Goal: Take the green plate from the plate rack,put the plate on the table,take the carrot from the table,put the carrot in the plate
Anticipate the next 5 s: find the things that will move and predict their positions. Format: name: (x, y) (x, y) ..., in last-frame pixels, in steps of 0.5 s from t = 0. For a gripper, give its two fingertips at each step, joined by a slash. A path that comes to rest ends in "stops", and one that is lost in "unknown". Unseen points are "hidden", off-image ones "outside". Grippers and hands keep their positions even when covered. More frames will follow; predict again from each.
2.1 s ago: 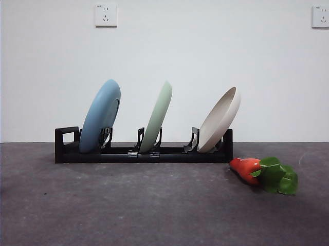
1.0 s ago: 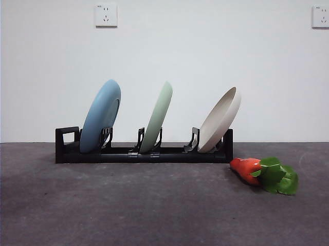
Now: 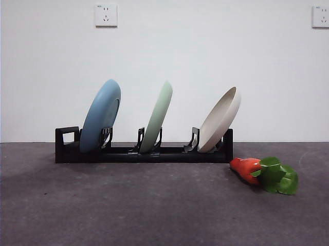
green plate: (156, 117) (156, 117) (156, 117) (158, 117) (154, 95) (155, 60) (160, 49) (143, 135) (152, 176) (154, 180) (155, 180)
left gripper: outside (142, 56)/(177, 49) (154, 97)/(186, 99) (169, 101)/(174, 95) (170, 81)/(172, 75) (168, 63)/(170, 56) outside (162, 130)/(165, 124) (170, 171)/(178, 165) (172, 118)/(198, 121) outside

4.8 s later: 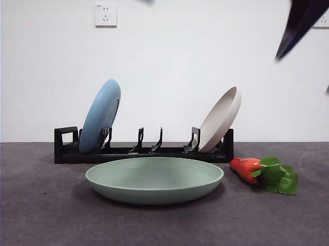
toy carrot with green leaves: (265, 175) (265, 175) (267, 174) (202, 138) (175, 171) (171, 175) stops
right gripper: (277, 60)/(326, 93) (238, 152)/(290, 157) (242, 180)/(272, 170) (177, 140)/(205, 130) (150, 174)/(183, 165) (135, 141)/(190, 154) (271, 56)/(323, 80) outside outside outside outside

